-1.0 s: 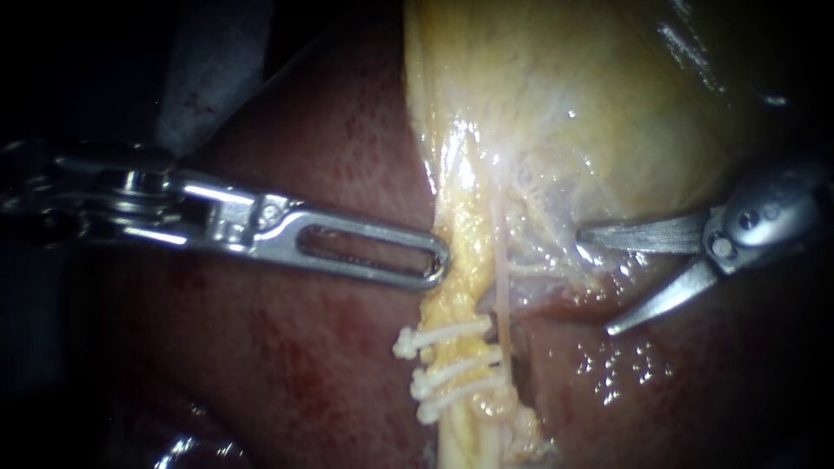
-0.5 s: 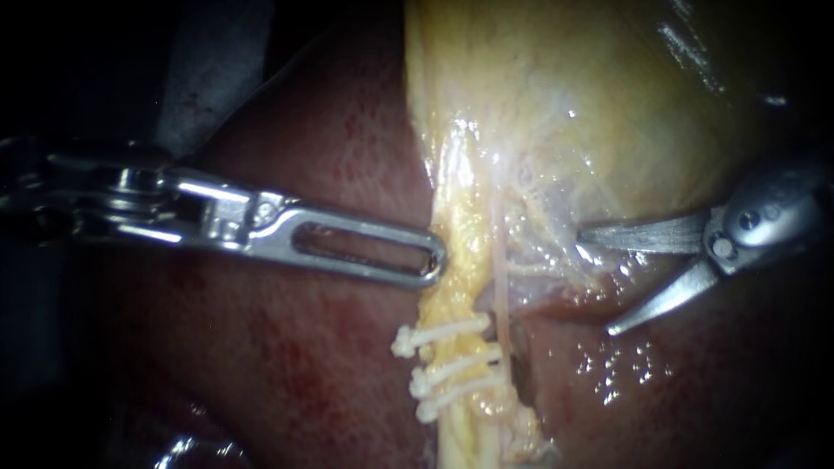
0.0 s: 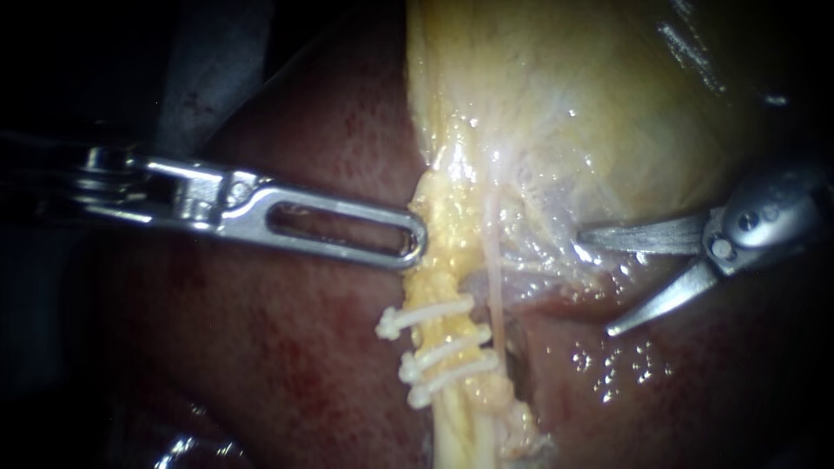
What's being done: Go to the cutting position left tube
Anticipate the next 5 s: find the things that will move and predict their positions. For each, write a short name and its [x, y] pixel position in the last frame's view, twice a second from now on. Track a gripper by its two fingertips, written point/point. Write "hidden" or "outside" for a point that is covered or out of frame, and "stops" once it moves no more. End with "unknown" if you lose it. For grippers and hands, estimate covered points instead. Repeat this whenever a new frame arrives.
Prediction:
yellowish tube with white clips: [443, 306] [431, 302] [424, 300] [424, 300] [425, 302] [428, 304] [432, 306] stops
left gripper: [425, 240]/[420, 246] [407, 231]/[402, 238] [395, 225]/[390, 233] [396, 226]/[391, 234] [399, 227]/[394, 234] [404, 230]/[398, 237] [408, 233]/[402, 239] [413, 236]/[406, 243] [417, 238]/[409, 244] stops
right gripper: [577, 236]/[609, 330] [577, 235]/[608, 329] [572, 228]/[598, 323] [551, 229]/[573, 321] [523, 242]/[541, 324] [494, 263]/[508, 323] [466, 285]/[476, 322] [453, 297]/[450, 330] [445, 304]/[434, 336] [438, 312]/[419, 341] [434, 317]/[410, 344]

